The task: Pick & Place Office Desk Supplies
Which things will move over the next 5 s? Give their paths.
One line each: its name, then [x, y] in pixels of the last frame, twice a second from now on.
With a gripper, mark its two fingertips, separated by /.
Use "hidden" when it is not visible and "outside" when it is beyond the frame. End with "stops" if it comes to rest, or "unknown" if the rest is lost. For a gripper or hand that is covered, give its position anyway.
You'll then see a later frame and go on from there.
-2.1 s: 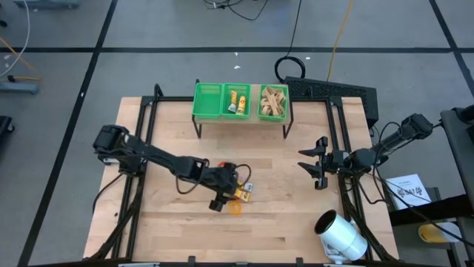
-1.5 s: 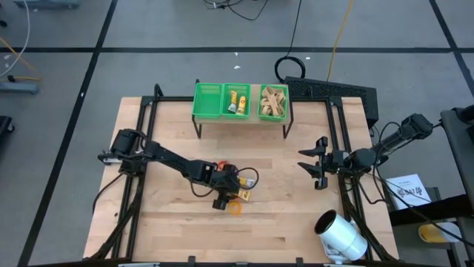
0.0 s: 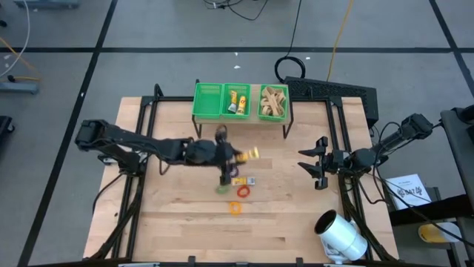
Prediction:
yellow glue stick: [247, 155] [242, 125] [236, 94] [235, 93] [235, 99] stops
robot's left gripper: [245, 154]/[246, 161] [234, 97]/[239, 102] [232, 90]/[237, 93] [233, 92]/[241, 96] [242, 105]/[250, 114] [249, 151]/[250, 165] [243, 166]/[243, 180] [244, 175]/[244, 188] [243, 177]/[243, 190] [248, 176]/[248, 189] [248, 172]/[249, 184]

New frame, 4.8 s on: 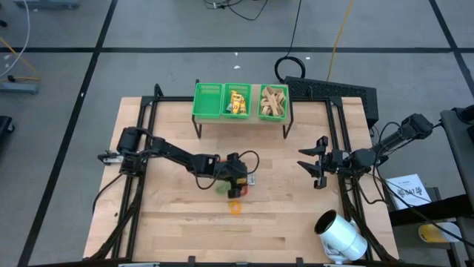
yellow glue stick with silver end: [244, 179] [242, 179] [242, 179] [242, 162] [240, 135] [231, 97] [238, 97] [246, 102] stops
robot's left gripper: [248, 172]/[248, 185] [248, 174]/[249, 186] [247, 176]/[248, 184] [252, 171]/[253, 178] [243, 125]/[247, 132] [231, 92]/[237, 94] [236, 91]/[243, 93] [246, 103]/[251, 112] [236, 153]/[237, 166] [225, 155]/[228, 167] [224, 159]/[227, 171]

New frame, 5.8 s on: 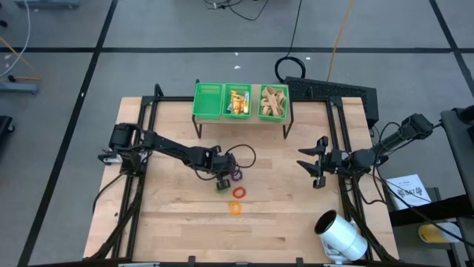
red ring: hidden hidden hidden [205, 93] [209, 97] [212, 100] stops
robot's left gripper: [227, 171]/[228, 171] [230, 162]/[230, 163] [211, 113]/[212, 114] [206, 94]/[208, 95] [201, 89]/[209, 92] [201, 89]/[212, 94] [232, 139]/[232, 151] [238, 167]/[237, 180] [239, 176]/[239, 187] [238, 178]/[239, 183] [240, 177]/[240, 179]

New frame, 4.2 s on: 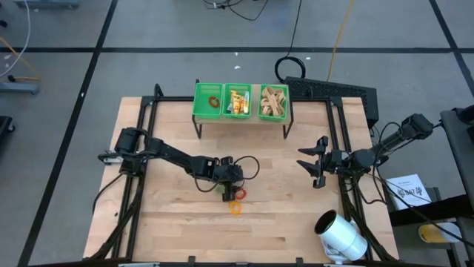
purple ring: hidden hidden hidden [221, 118] [211, 102] [203, 89] [208, 108] stops
robot's left gripper: [238, 177]/[239, 188] [239, 178]/[239, 179] [241, 173]/[241, 173] [232, 141]/[233, 142] [212, 101]/[213, 102] [204, 90]/[206, 91] [204, 91]/[212, 96] [225, 150]/[225, 159] [227, 179]/[227, 193] [224, 183]/[225, 198] [224, 187]/[224, 192]

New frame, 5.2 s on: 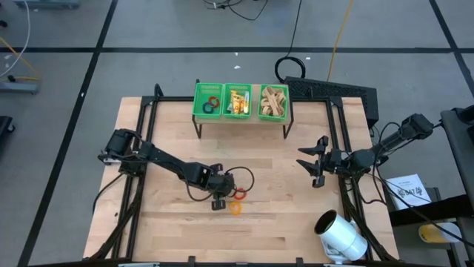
green ring: hidden hidden hidden [212, 117] [201, 90] [204, 90] [207, 90] [211, 98] hidden [213, 102] [213, 102]
robot's left gripper: [225, 188]/[225, 191] [229, 183]/[229, 185] [230, 160]/[230, 162] [211, 105]/[212, 107] [200, 85]/[203, 86] [208, 90]/[210, 91] [206, 87]/[210, 89] [204, 87]/[214, 92] [233, 135]/[234, 146] [241, 189]/[238, 201] [244, 187]/[243, 198]

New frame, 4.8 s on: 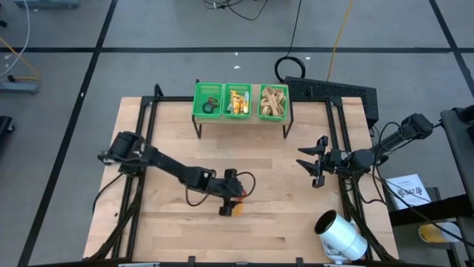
red ring: [239, 194] hidden [241, 177] [240, 172] [231, 141] [208, 94] [208, 90] [207, 93] stops
robot's left gripper: [244, 191]/[243, 202] [240, 177]/[242, 188] [235, 174]/[238, 183] [236, 177]/[236, 177] [232, 141]/[232, 142] [205, 92]/[206, 93] [206, 89]/[208, 90] [203, 87]/[210, 90] [203, 88]/[214, 95] [231, 147]/[230, 161] [239, 197]/[234, 210]

